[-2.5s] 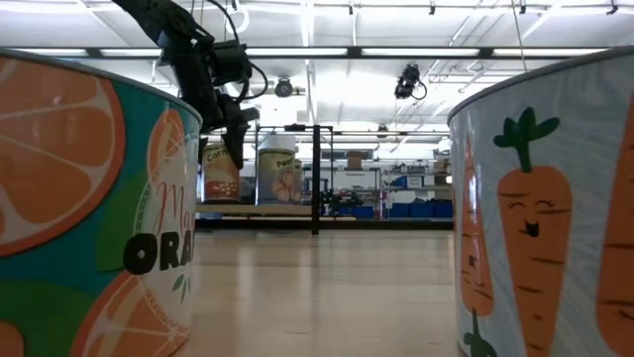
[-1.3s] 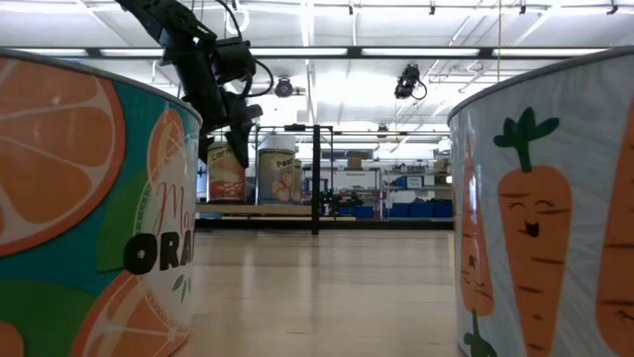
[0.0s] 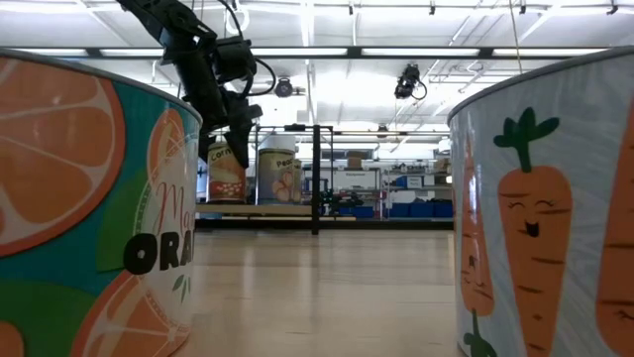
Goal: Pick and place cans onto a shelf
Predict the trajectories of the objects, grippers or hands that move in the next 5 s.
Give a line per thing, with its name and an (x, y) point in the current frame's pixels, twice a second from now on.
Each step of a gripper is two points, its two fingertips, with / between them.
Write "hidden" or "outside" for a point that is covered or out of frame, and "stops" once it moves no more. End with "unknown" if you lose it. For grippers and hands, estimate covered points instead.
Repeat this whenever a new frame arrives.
robot's left gripper: (222, 172)/(246, 167) (226, 171)/(250, 165) (215, 175)/(241, 168) (213, 174)/(244, 165) (213, 151)/(244, 138) (212, 83)/(238, 65) (206, 43)/(232, 27) (206, 44)/(232, 28) (203, 49)/(229, 33) stops

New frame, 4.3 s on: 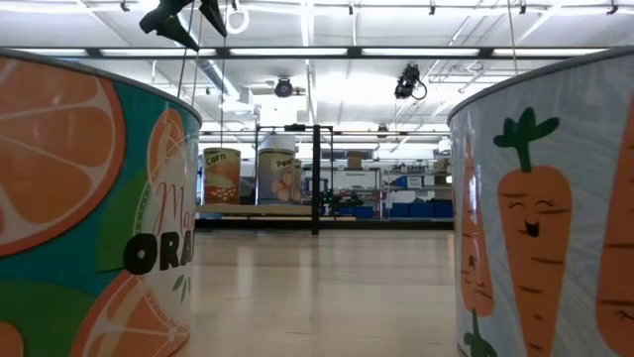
robot's left gripper: (200, 51)/(227, 37) (200, 51)/(227, 37) (200, 51)/(227, 37) (201, 51)/(227, 37) (210, 39)/(236, 22) (235, 20)/outside (232, 14)/outside outside outside outside outside

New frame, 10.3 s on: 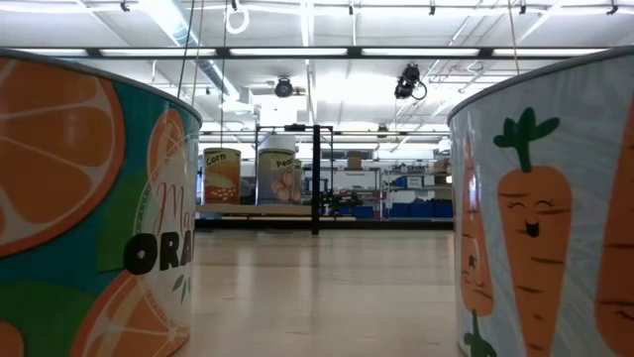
corn can: hidden hidden hidden hidden hidden hidden hidden hidden hidden (492, 123) (347, 177)
robot's right gripper: outside outside outside outside outside outside outside outside outside (443, 92)/(447, 121) (342, 166)/(367, 177)

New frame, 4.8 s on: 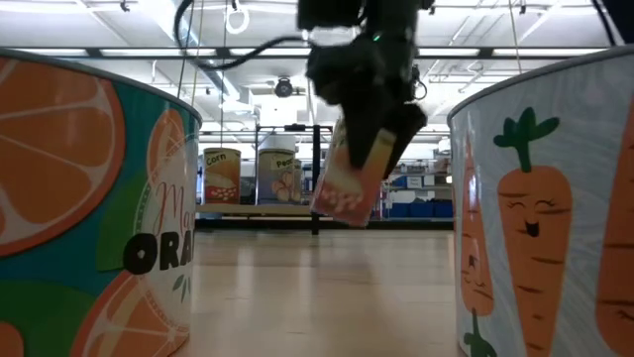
corn can: (353, 172) (339, 184) (326, 196) stops
robot's right gripper: (356, 150)/(381, 164) (329, 154)/(360, 171) (357, 45)/(375, 91) outside outside outside/(419, 19) outside/(407, 41) (350, 45)/(399, 81) (340, 49)/(386, 83) (331, 40)/(377, 74) (331, 41)/(376, 75)

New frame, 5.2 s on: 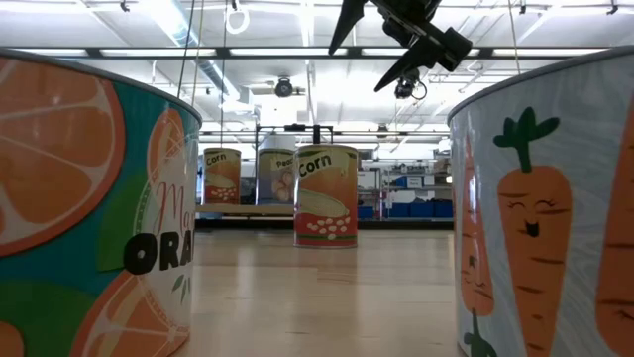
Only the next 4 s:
robot's left gripper: outside outside outside outside outside outside (267, 5)/outside (282, 79)/(298, 33) (272, 158)/(272, 146)
robot's right gripper: (330, 40)/(375, 75) (326, 35)/(370, 71) (326, 37)/(370, 74) (332, 53)/(371, 90) (318, 33)/(348, 76) (345, 0)/(364, 38) outside outside outside

